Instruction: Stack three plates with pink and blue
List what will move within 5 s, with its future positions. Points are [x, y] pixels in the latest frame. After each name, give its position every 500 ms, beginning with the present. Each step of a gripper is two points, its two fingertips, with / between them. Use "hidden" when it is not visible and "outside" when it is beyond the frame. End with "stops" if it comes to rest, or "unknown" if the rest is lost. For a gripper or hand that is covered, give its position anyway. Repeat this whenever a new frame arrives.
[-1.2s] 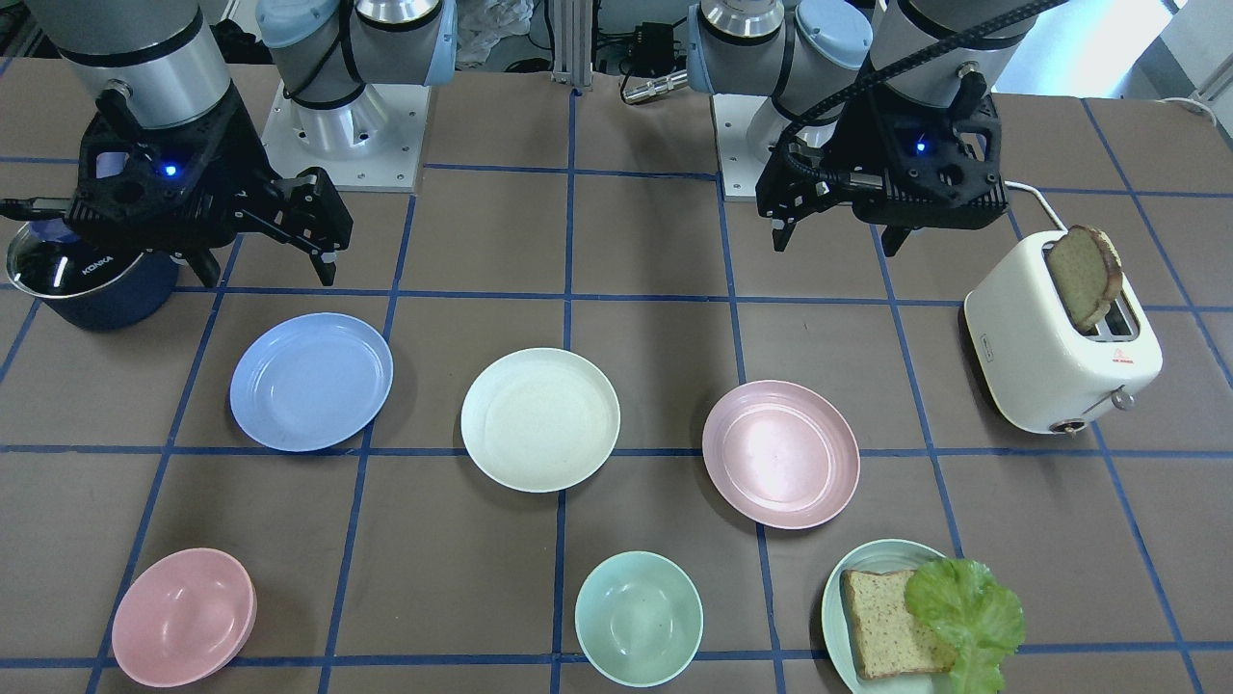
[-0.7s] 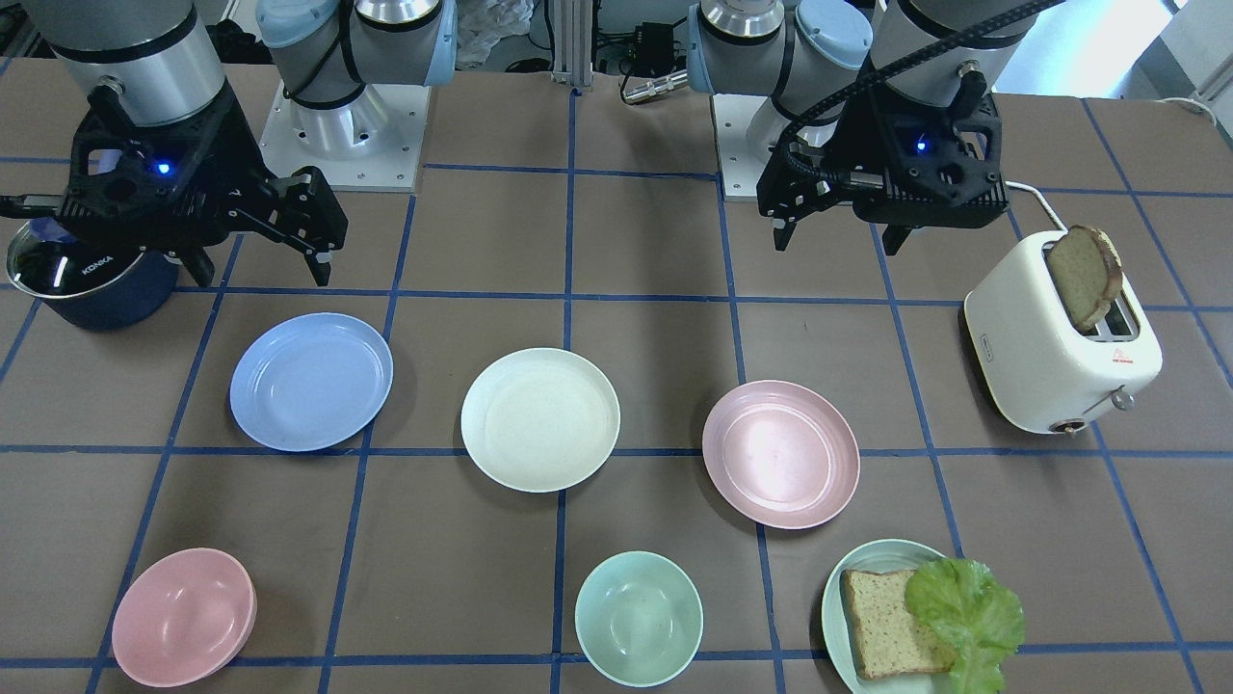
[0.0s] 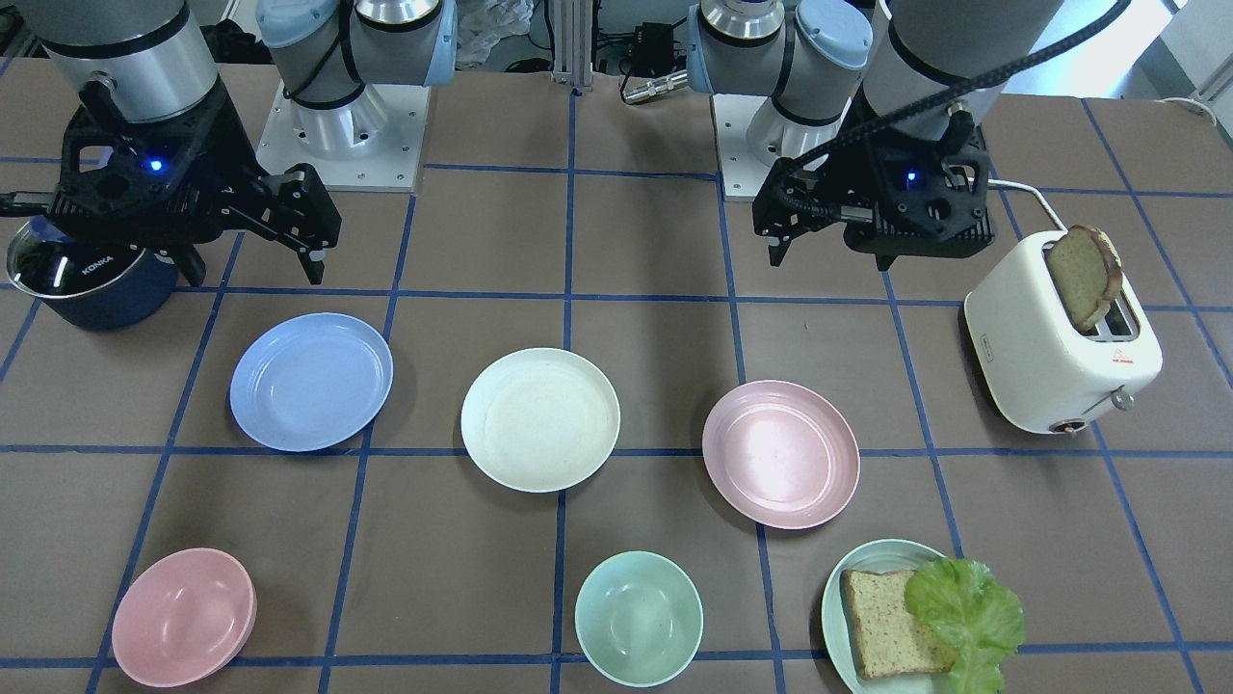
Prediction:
pink plate: [780, 453] [780, 453] [780, 453] [780, 453] [771, 452] [718, 443] [665, 435] [617, 427] [587, 424] [558, 420] [541, 418]
blue plate: [310, 382] [310, 382] [310, 382] [310, 382] [310, 382] [310, 382] [310, 382] [309, 383] [303, 389] [296, 396] [289, 405]
robot's left gripper: [874, 264]/[777, 260] [837, 344]/[752, 342] [790, 419]/[714, 415] [748, 450]/[681, 444] [723, 453]/[701, 451] [706, 452]/[703, 452] [630, 444]/[626, 444] [527, 421]/[523, 421] [483, 409]/[479, 410] [480, 409]/[468, 409] [529, 400]/[469, 403]
robot's right gripper: [316, 277]/[208, 279] [303, 280]/[196, 279] [246, 341]/[160, 330] [251, 352]/[176, 344] [251, 364]/[178, 361] [262, 368]/[197, 370] [259, 374]/[202, 377] [260, 375]/[216, 377] [252, 379]/[242, 379] [241, 382]/[238, 382] [203, 394]/[200, 394]

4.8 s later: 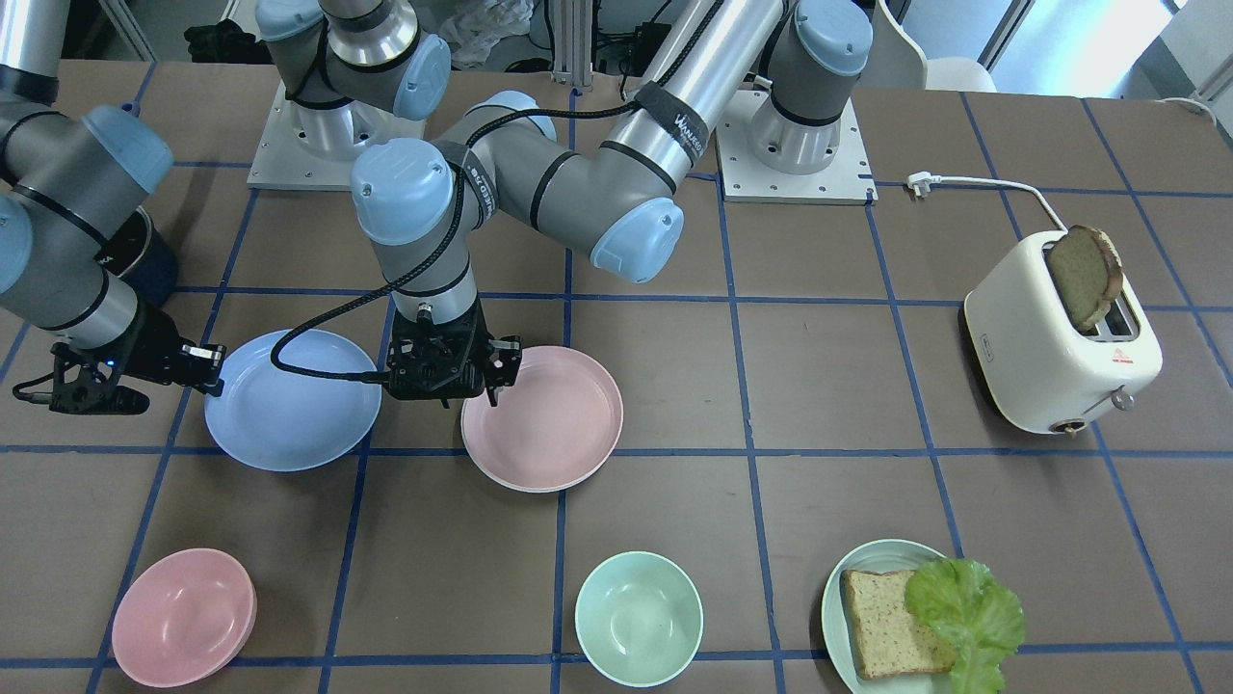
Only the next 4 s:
blue plate: [293, 399] [284, 411] [364, 414] [453, 417] [527, 419] stops
robot's left gripper: [492, 405]/[457, 407] [602, 395]/[522, 397] [715, 342]/[629, 347] [782, 308]/[693, 315] [824, 225]/[730, 228] [836, 220]/[745, 225] stops
robot's right gripper: [222, 389]/[218, 389] [202, 399]/[199, 399] [305, 406]/[301, 405] [433, 391]/[430, 390] [459, 385]/[456, 384] [464, 400]/[435, 392] [394, 424]/[319, 411] [300, 358]/[196, 354] [311, 303]/[200, 301]

